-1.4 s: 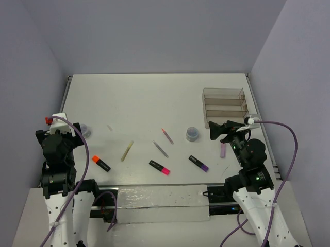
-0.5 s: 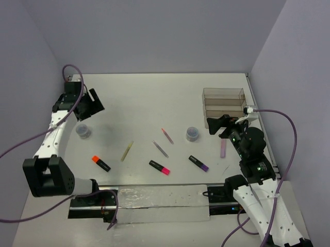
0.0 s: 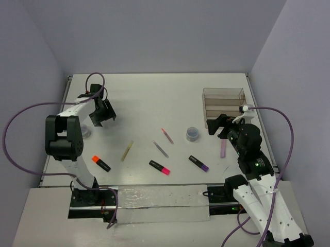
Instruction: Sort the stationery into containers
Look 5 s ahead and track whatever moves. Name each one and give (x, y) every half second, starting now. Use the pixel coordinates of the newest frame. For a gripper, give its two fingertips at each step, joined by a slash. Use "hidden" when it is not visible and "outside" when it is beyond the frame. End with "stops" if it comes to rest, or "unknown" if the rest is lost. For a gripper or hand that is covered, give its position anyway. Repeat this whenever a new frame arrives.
clear pen cap: (110, 128) (109, 127) (109, 126) (108, 126) (95, 96) (97, 99) (89, 96) (89, 97) (91, 92) (93, 101) (101, 112)
thin orange pen: (168, 136) (168, 136) (168, 136) (168, 136) (168, 136) (168, 136) (168, 136) (167, 136) (156, 117) (133, 128) (122, 133)
robot's left gripper: (102, 125)/(114, 120) (104, 128)/(113, 124) (108, 126)/(109, 125) (107, 124)/(108, 123) (94, 93)/(95, 92) (95, 95)/(96, 94) (84, 92)/(85, 91) (86, 93)/(87, 93) (89, 86)/(90, 86) (93, 91)/(94, 91) (98, 103)/(99, 104)
robot's right gripper: (207, 120)/(222, 121) (207, 120)/(222, 121) (207, 120)/(222, 121) (193, 125)/(205, 124) (171, 134)/(179, 130) (165, 141)/(172, 136) (164, 140)/(171, 135) (167, 139)/(167, 139) (159, 123)/(159, 123) (133, 127)/(133, 127) (123, 136)/(123, 136)

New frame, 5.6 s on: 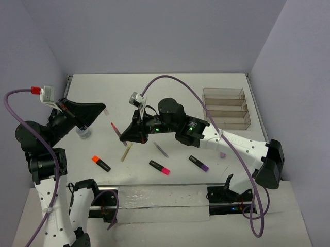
clear pen cap: (106, 112) (107, 113) (107, 114) (107, 116) (107, 116) (104, 114) (102, 110) (100, 107) (98, 107) (97, 107) (98, 91)
thin orange pen: (119, 134) (119, 133) (117, 132) (116, 131) (114, 129) (108, 126) (107, 121) (104, 119) (102, 118) (100, 117) (101, 104)
robot's left gripper: (103, 103)/(104, 103) (104, 104)/(105, 105) (105, 107)/(106, 107) (105, 107)/(106, 107) (105, 108)/(106, 108) (102, 105)/(103, 106) (100, 101)/(101, 101) (98, 100)/(99, 101) (97, 100)/(98, 100) (96, 100)/(97, 100) (97, 104)/(104, 104)
robot's right gripper: (120, 137)/(120, 137) (119, 136)/(119, 136) (119, 135)/(119, 135) (117, 135)/(117, 135) (116, 132)/(116, 132) (108, 128)/(108, 128) (107, 122)/(107, 122) (103, 120)/(103, 120) (101, 119)/(101, 119) (100, 118)/(100, 118) (101, 109)/(101, 109)

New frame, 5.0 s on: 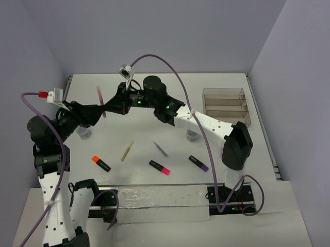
clear pen cap: (98, 90) (124, 76) (189, 92) (216, 107) (212, 119) stops
thin orange pen: (102, 103) (124, 90) (195, 92) (225, 104) (221, 117) stops
thin grey-purple pen: (160, 149) (160, 149) (160, 149) (160, 149) (160, 149) (160, 149) (160, 149) (160, 149) (160, 149) (157, 149) (182, 95)
robot's left gripper: (98, 104)/(105, 105) (98, 106)/(107, 107) (85, 116)/(97, 113) (85, 118)/(97, 116) (85, 118)/(97, 116) (85, 119)/(97, 117) (85, 119)/(97, 117) (81, 120)/(93, 117) stops
robot's right gripper: (102, 108)/(102, 108) (124, 93)/(124, 93) (205, 90)/(205, 90) (222, 105)/(222, 105) (217, 119)/(217, 119) (218, 116)/(219, 121) (212, 105)/(214, 111) (162, 133)/(170, 128) (160, 154)/(166, 146) (158, 150)/(158, 150) (176, 100)/(176, 100)

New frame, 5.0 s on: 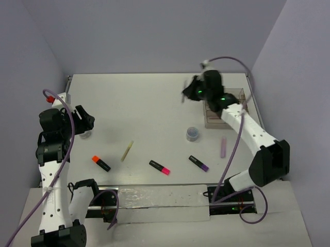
thin grey-purple pen: (184, 92) (220, 102) (222, 112) (220, 117) (218, 120) (218, 120) (218, 120) hidden hidden hidden hidden
thin yellow pen: (127, 151) (127, 151) (127, 151) (127, 151) (127, 151) (127, 151) (126, 145) (121, 117) (121, 104) stops
robot's left gripper: (81, 121)/(93, 117) (84, 121)/(95, 118) (86, 121)/(96, 118) (86, 121)/(97, 119) (118, 119)/(128, 122) (125, 146)/(134, 152) (129, 146)/(129, 146) (116, 100)/(116, 100) (123, 99)/(123, 99) stops
robot's right gripper: (183, 93)/(183, 93) (220, 102)/(220, 102) (222, 113)/(222, 113) (221, 111)/(221, 117) (225, 101)/(227, 108) (223, 99)/(227, 106) (221, 100)/(226, 105) (177, 100)/(183, 99) (120, 120)/(123, 115) (120, 112)/(124, 108) (119, 108)/(122, 106)

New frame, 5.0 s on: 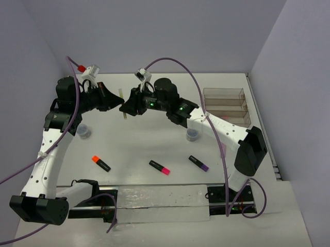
thin yellow pen: (123, 103) (132, 101) (169, 101) (205, 110) (222, 115) (220, 118) stops
pastel lilac highlighter: (223, 147) (223, 147) (223, 147) (223, 147) (223, 147) (223, 147) (223, 147) (224, 149) (225, 132) (220, 90) (226, 97)
robot's left gripper: (123, 99)/(123, 99) (117, 98)/(127, 97) (107, 97)/(122, 99) (103, 105)/(120, 107) (103, 108)/(120, 111) (103, 109)/(120, 112) (106, 108)/(122, 111) (106, 107)/(122, 111) (107, 107)/(122, 111) stops
robot's right gripper: (119, 109)/(123, 106) (121, 107)/(122, 106) (198, 103)/(198, 104) (223, 108)/(223, 110) (221, 113)/(221, 116) (222, 104)/(226, 115) (220, 137)/(229, 146) (224, 148)/(224, 149) (225, 129)/(226, 131) (219, 89)/(219, 91) (226, 96)/(226, 98)

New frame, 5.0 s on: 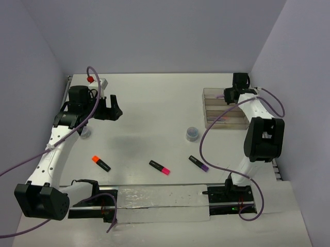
pastel lilac highlighter: (226, 96) (224, 109) stops
black highlighter with purple cap: (199, 163) (199, 163) (199, 163) (199, 163) (198, 163) (195, 164) (197, 138) (217, 97) (225, 99) (222, 107) (221, 108)
robot's left gripper: (106, 110)/(122, 112) (106, 109)/(122, 111) (103, 110)/(119, 114) (94, 119)/(111, 126) (92, 119)/(109, 127) (92, 119)/(109, 127) (92, 119)/(109, 128) (92, 121)/(109, 130) (93, 124)/(109, 132) (96, 126)/(111, 135) (93, 142)/(98, 160)
robot's right gripper: (226, 95)/(226, 97) (224, 97)/(226, 108) (188, 98)/(204, 102) (190, 152)/(207, 149) (191, 166)/(208, 162) (195, 166)/(198, 165) (186, 107)/(190, 108) (217, 88)/(219, 92) (223, 97)/(224, 101) (222, 95)/(224, 105) (215, 88)/(221, 98)

